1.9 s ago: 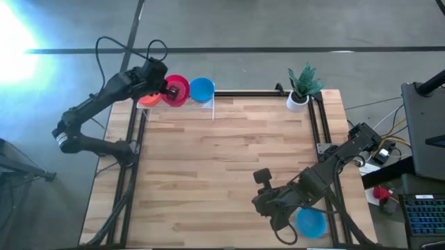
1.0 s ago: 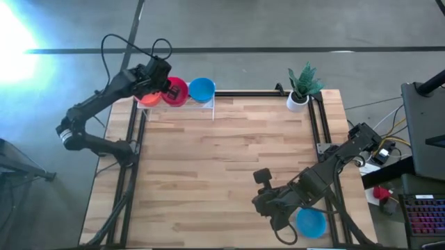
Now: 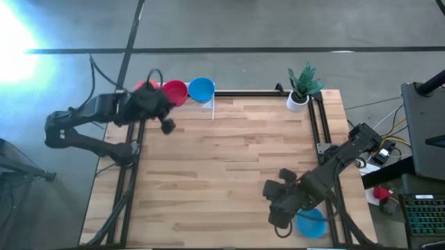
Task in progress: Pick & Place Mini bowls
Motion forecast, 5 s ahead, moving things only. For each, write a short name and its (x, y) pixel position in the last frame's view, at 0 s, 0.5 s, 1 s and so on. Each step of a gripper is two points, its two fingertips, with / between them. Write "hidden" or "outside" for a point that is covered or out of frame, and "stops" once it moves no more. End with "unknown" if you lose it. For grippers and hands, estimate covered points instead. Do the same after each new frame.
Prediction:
blue mini bowl: (311, 223) (311, 223) (311, 223) (311, 223) (310, 222) (305, 218) (292, 197) (268, 169) (248, 158) (233, 158) (227, 161)
robot's left gripper: (175, 103)/(175, 103) (183, 130)/(183, 130) stops
robot's right gripper: (271, 200)/(271, 200) (291, 210)/(291, 210) (295, 216)/(297, 214) (295, 226)/(300, 224) (296, 223)/(301, 221) (290, 221)/(290, 221) (285, 206)/(285, 206) (263, 180)/(263, 180) (244, 167)/(244, 167) (233, 171)/(233, 171) (232, 173)/(232, 173)

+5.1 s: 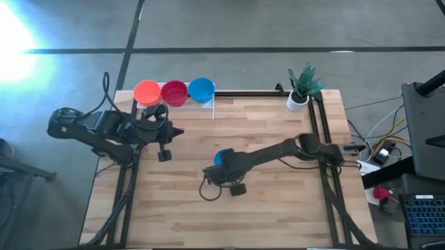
robot's left gripper: (183, 132)/(183, 132) (183, 132)/(183, 132) (183, 132)/(183, 132) (188, 137)/(188, 137) (202, 149)/(202, 149) (210, 153)/(210, 154) (214, 157)/(214, 160) (216, 148)/(217, 151) (218, 147)/(219, 149) (218, 149)/(220, 152) (216, 153)/(217, 155)
robot's right gripper: (231, 173)/(231, 173) (230, 173)/(230, 173) (231, 176)/(230, 172) (228, 178)/(226, 175) (243, 186)/(243, 184) (252, 190)/(251, 189) stops

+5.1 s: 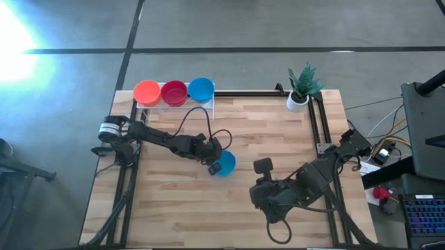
blue mini bowl: (222, 163) (222, 168) (218, 147) (211, 121) (204, 96) (202, 85) (200, 86) stops
robot's left gripper: (215, 154)/(217, 156) (218, 156)/(218, 156) (214, 134)/(214, 134) (204, 96)/(204, 96) (193, 78)/(193, 78) (192, 76)/(193, 76) (191, 76)/(193, 77) (189, 74)/(191, 76) (189, 81)/(189, 81) (185, 77)/(185, 77) (179, 86)/(179, 86)
robot's right gripper: (252, 190)/(252, 189) (252, 190)/(251, 189) (251, 190)/(251, 189) (250, 186)/(249, 185) (248, 183)/(248, 181) (248, 183)/(248, 182) (248, 183)/(248, 182) (248, 183)/(248, 182) (248, 183)/(248, 182) (247, 180)/(247, 179) (251, 175)/(251, 174)

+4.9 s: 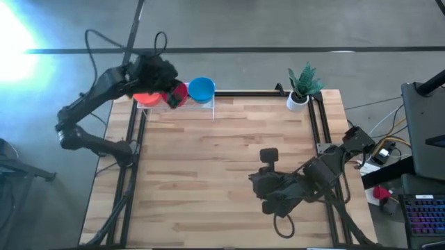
robot's left gripper: (181, 82)/(181, 82) (174, 103)/(174, 103) (163, 114)/(163, 114) (148, 114)/(148, 114) (134, 115)/(134, 115) (132, 120)/(132, 120) (134, 121)/(134, 121) (140, 120)/(140, 120) (158, 127)/(158, 127) (168, 133)/(168, 133) (175, 138)/(175, 138)
robot's right gripper: (249, 177)/(249, 176) (260, 166)/(260, 165) (271, 165)/(271, 163) (287, 164)/(287, 163) (306, 151)/(306, 150) (320, 140)/(320, 139) (329, 131)/(329, 130) (329, 132)/(328, 131) (310, 151)/(310, 150) (299, 162)/(299, 161) (293, 168)/(293, 167)

